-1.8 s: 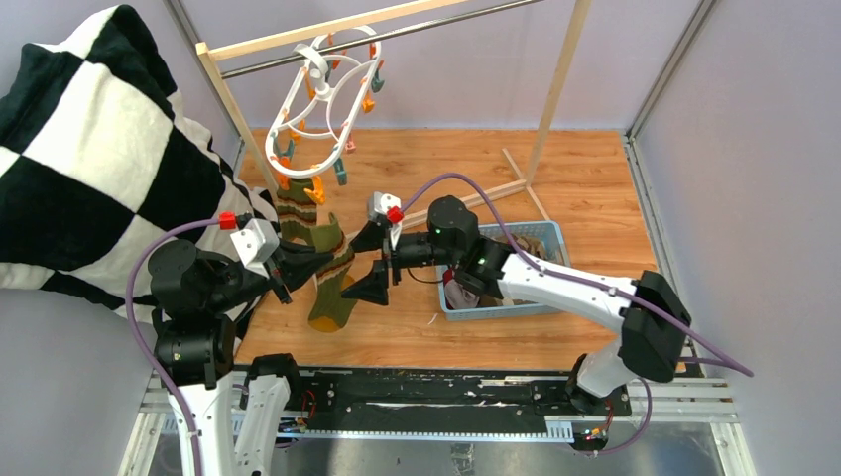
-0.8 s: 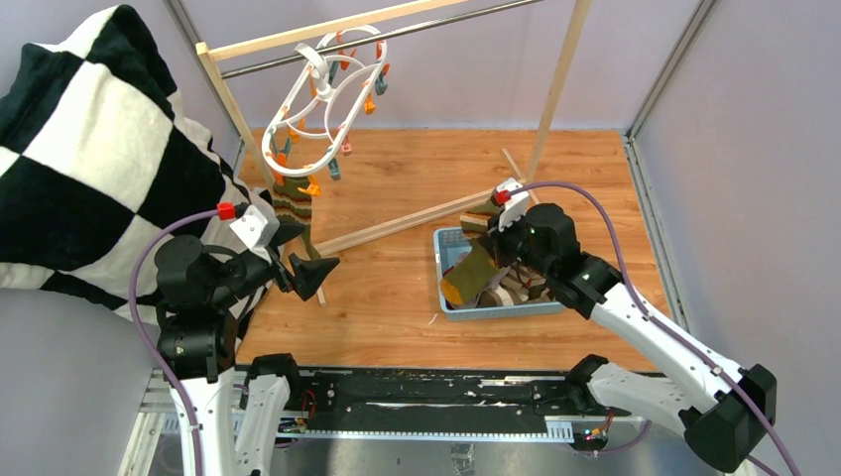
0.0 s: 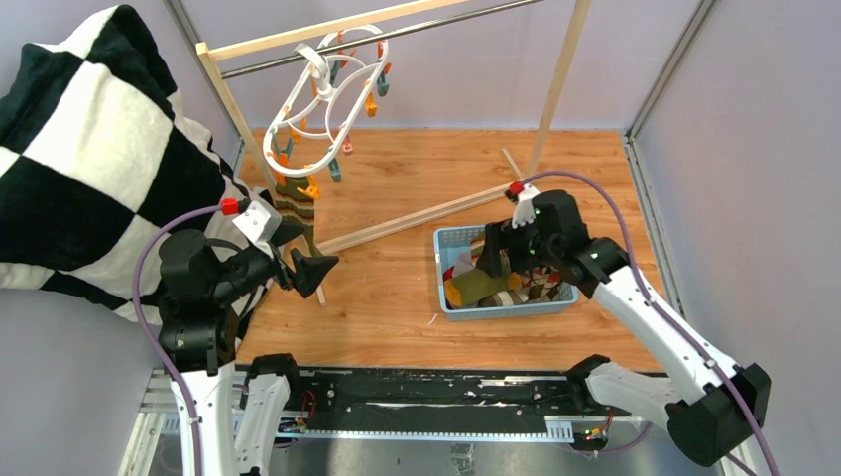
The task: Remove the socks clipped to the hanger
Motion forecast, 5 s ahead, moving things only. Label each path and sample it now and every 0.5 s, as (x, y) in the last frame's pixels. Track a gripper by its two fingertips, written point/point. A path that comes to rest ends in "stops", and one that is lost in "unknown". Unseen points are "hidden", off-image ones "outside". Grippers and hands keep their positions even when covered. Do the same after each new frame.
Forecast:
olive striped sock: (298, 221) (298, 221) (298, 221) (298, 221) (303, 221) (324, 236) (336, 250) (333, 252) (330, 251) (330, 256) (329, 258)
white round clip hanger: (326, 107) (326, 107) (326, 107) (326, 107) (319, 111) (321, 110) (323, 112) (323, 116) (322, 114) (319, 112) (309, 112)
robot's left gripper: (306, 225)/(338, 255) (301, 230)/(334, 254) (293, 216)/(328, 241) (295, 220)/(330, 249) (290, 222)/(326, 251) (310, 240)/(338, 273) (326, 249)/(346, 287) (337, 270)/(338, 271) stops
robot's right gripper: (477, 264)/(505, 254) (491, 280)/(497, 279) (387, 231)/(410, 205) (307, 256)/(320, 221) (312, 237)/(312, 237) (346, 263)/(346, 263) (360, 283)/(360, 283) (353, 294)/(354, 274) (332, 231)/(340, 200) (304, 216)/(316, 191) (300, 205)/(309, 186)

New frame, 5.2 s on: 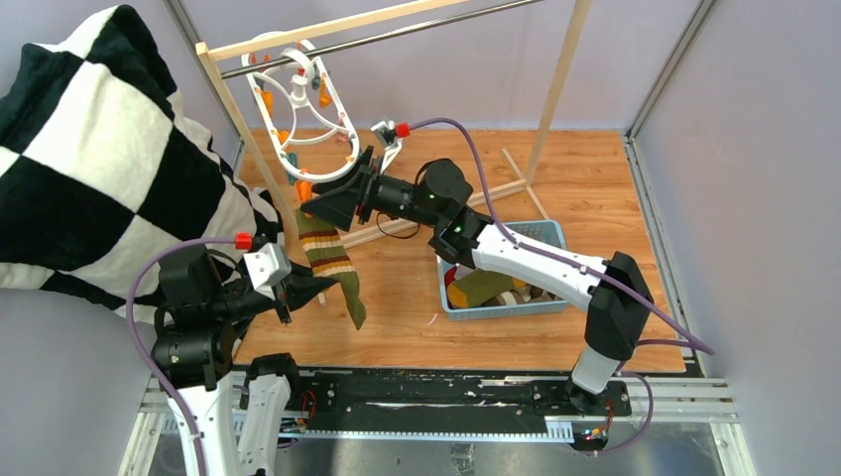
white round clip hanger: (302, 112) (311, 116) (318, 117) (319, 118) (316, 118) (307, 118) stops
robot's right gripper: (302, 204)/(312, 187) (353, 216)/(364, 196) (332, 228)/(336, 217) (319, 196)/(309, 186) (313, 195)/(305, 190) (312, 187)/(305, 183) (320, 203)/(310, 199) (346, 217)/(337, 220) (370, 205)/(390, 203) (383, 236)/(401, 227) (329, 246)/(329, 231)

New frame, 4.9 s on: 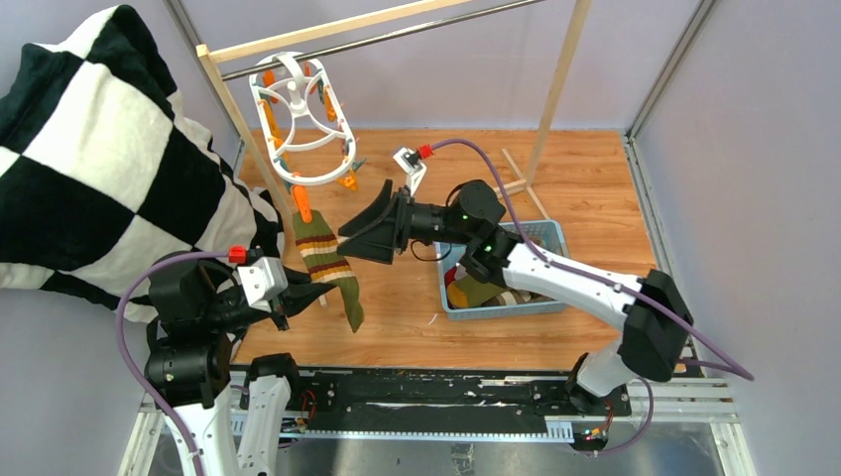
white round clip hanger: (304, 121) (303, 121) (304, 122) (289, 121) stops
robot's right gripper: (336, 248)/(337, 232) (310, 243)/(310, 229) (291, 223)/(289, 218) (287, 201)/(284, 200) (287, 194)/(281, 194) (280, 192)/(275, 192) (280, 187)/(276, 188) (281, 185)/(278, 186) (310, 229)/(310, 229) (323, 236)/(330, 226) (281, 218)/(292, 208)

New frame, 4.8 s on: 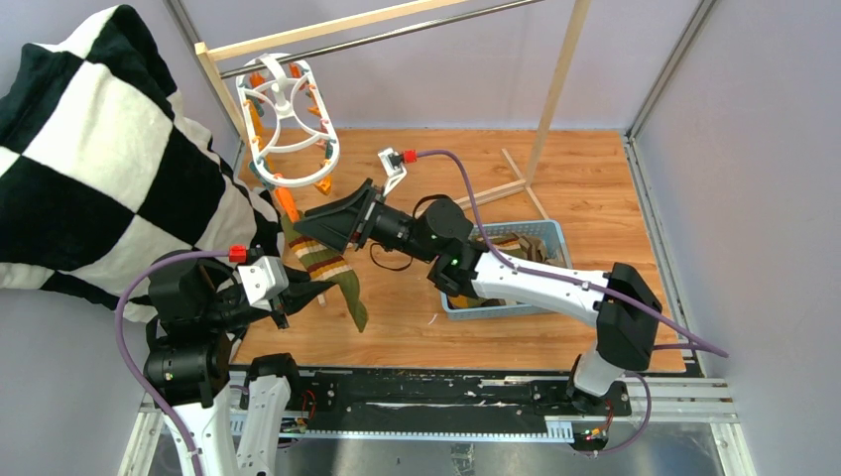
olive striped sock: (323, 264) (323, 263) (323, 262) (323, 262) (326, 264) (331, 273) (329, 284) (334, 296) (338, 300) (340, 292) (375, 280)
white round clip hanger: (288, 122) (288, 123) (290, 123) (294, 121) (302, 117) (314, 112) (322, 111) (320, 111) stops
robot's left gripper: (336, 278)/(336, 278) (336, 278)/(336, 278) (336, 278)/(336, 279) (336, 279)/(336, 279) (336, 279)/(336, 280) (339, 295)/(339, 295) (337, 297)/(337, 297) (337, 296)/(337, 297) (337, 289)/(337, 289) (336, 282)/(336, 282) (326, 251)/(346, 299)
robot's right gripper: (294, 224)/(304, 214) (270, 214)/(279, 206) (277, 202)/(278, 199) (275, 197)/(276, 196) (278, 190)/(279, 189) (288, 182)/(290, 181) (292, 185)/(294, 185) (295, 188)/(300, 189) (370, 262)/(382, 233) (352, 300)/(355, 265) (361, 266)/(361, 266)

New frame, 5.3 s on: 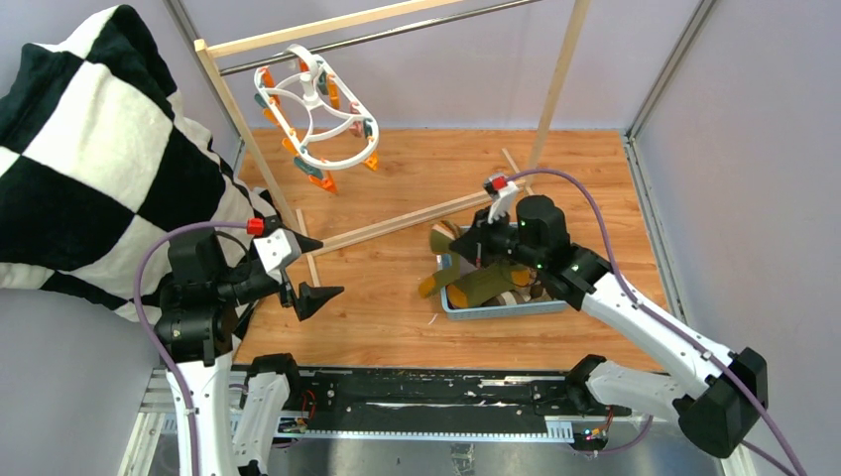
olive striped sock: (449, 259) (474, 268) (489, 271) (489, 272) (489, 272) (493, 269) stops
white round clip hanger: (315, 112) (316, 112) (317, 112) (317, 112) (316, 112) (315, 112) (311, 105) (304, 92) (300, 89) stops
wooden clothes rack: (393, 135) (393, 135) (393, 135) (393, 135) (393, 135) (393, 135) (391, 130) (387, 120) stops
robot's left gripper: (324, 242)/(344, 285) (320, 243)/(343, 284) (320, 242)/(343, 279) (318, 241)/(342, 275) (317, 239)/(341, 271) (312, 238)/(338, 265) (300, 238)/(332, 249) (297, 221)/(330, 227) (293, 244)/(328, 248) (297, 221)/(331, 228) (297, 221)/(331, 228)
robot's right gripper: (452, 243)/(452, 243) (518, 255)/(518, 255) (500, 236)/(510, 238) (492, 260)/(493, 260) (484, 226)/(497, 229) (477, 287)/(500, 292) (514, 201)/(552, 209) (577, 227)/(614, 237) (579, 232)/(616, 247) (565, 228)/(604, 235) (562, 222)/(600, 228)

